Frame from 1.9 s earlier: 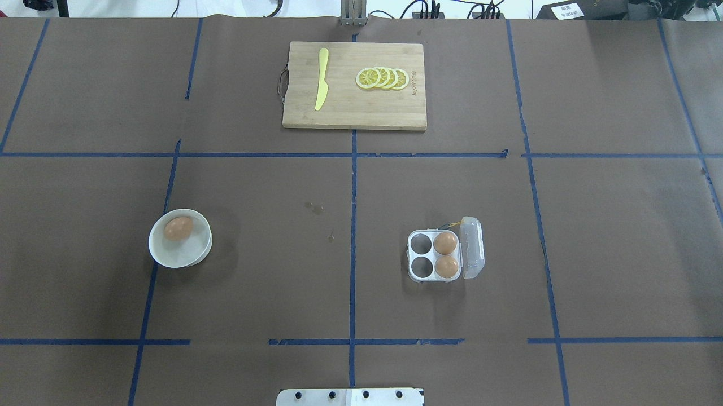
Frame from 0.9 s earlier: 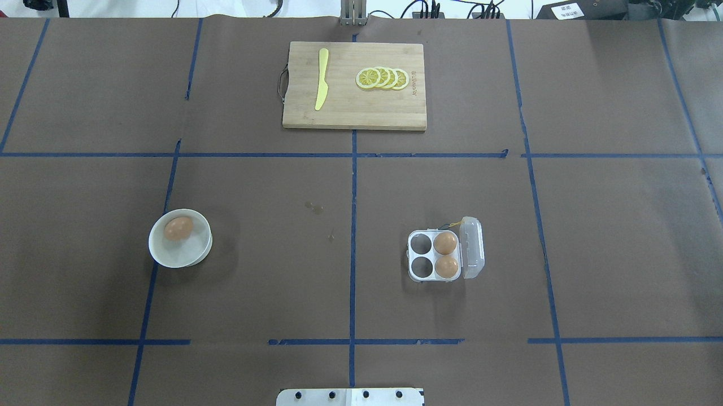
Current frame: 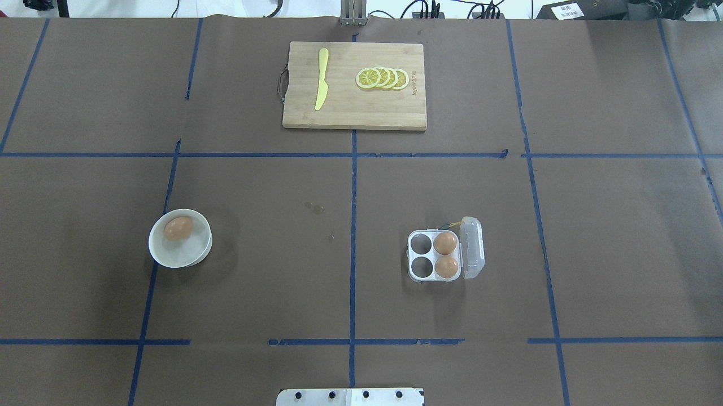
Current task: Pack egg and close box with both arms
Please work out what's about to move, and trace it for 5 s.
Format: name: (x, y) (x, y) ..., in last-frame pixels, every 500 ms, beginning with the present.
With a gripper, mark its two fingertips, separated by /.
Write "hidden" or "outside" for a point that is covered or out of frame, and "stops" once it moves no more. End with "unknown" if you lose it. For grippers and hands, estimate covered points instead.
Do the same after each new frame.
robot's left gripper: outside outside outside (51, 133)/(77, 155) (118, 181)/(148, 195) (147, 207)/(180, 224) (165, 222)/(194, 238) (170, 226)/(198, 243) stops

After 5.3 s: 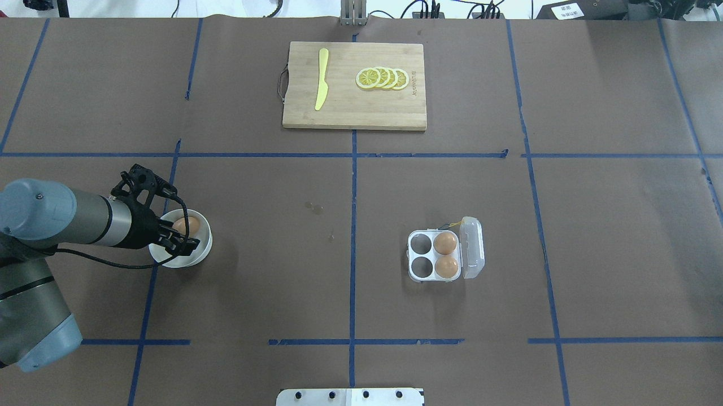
brown egg: (185, 227) (190, 229) (192, 229) (192, 224) (186, 208) (202, 193) (231, 179) (282, 195) (340, 221) (388, 244) (410, 251)
robot's left gripper: (173, 228)/(197, 245) (178, 228)/(199, 242) (181, 228)/(200, 241) (184, 226)/(199, 237) (176, 206)/(190, 220) (182, 193)/(195, 208) (220, 178)/(232, 193) (282, 180)/(291, 198) (340, 211)/(347, 232) (387, 237)/(397, 258) (404, 245)/(415, 265)

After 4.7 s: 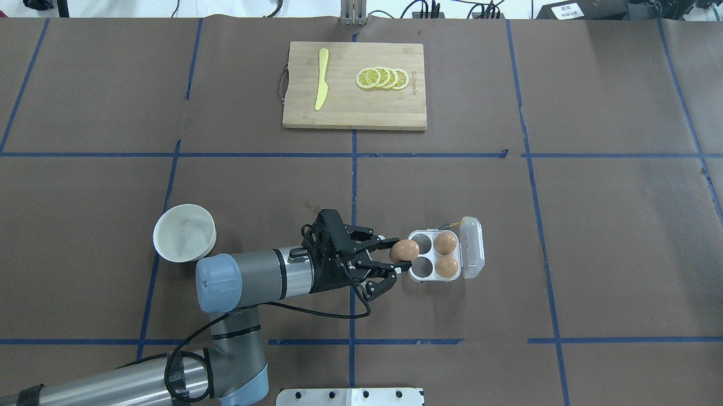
brown egg: (404, 251) (416, 250) (421, 253) (425, 255) (429, 257) (430, 259) (423, 266) stops
robot's left gripper: (398, 244)/(409, 264) (411, 244)/(422, 263) (415, 245)/(426, 264) (419, 249)/(431, 268) (423, 250)/(434, 269) (423, 250)/(436, 271) (420, 246)/(438, 275) (418, 233)/(443, 270) (361, 215)/(388, 249) (255, 128)/(292, 155) (102, 68)/(151, 89)

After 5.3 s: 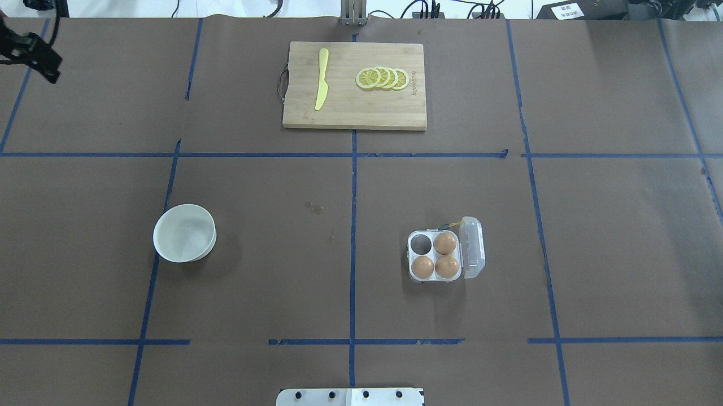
robot's left gripper: (5, 64)/(61, 80) outside outside outside outside outside outside stops
robot's right gripper: outside outside outside (699, 164)/outside (615, 180)/(654, 177) (524, 206)/(564, 208) (446, 224)/(487, 229) (417, 226)/(458, 231) (439, 213)/(483, 220) (512, 187)/(557, 184) (649, 171)/(693, 158)

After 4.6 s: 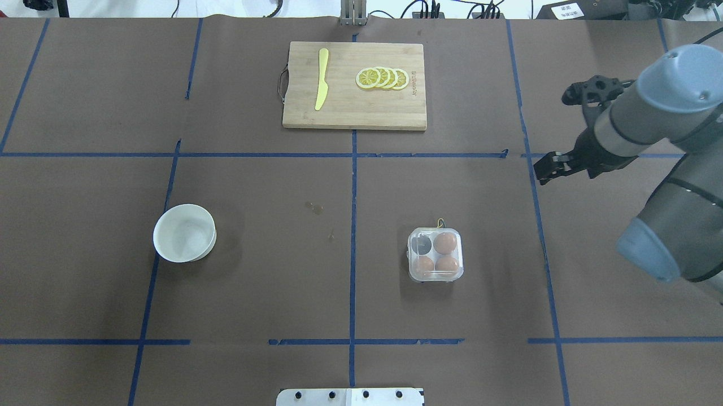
robot's right gripper: (539, 182)/(584, 176) (679, 171)/outside outside outside outside stops

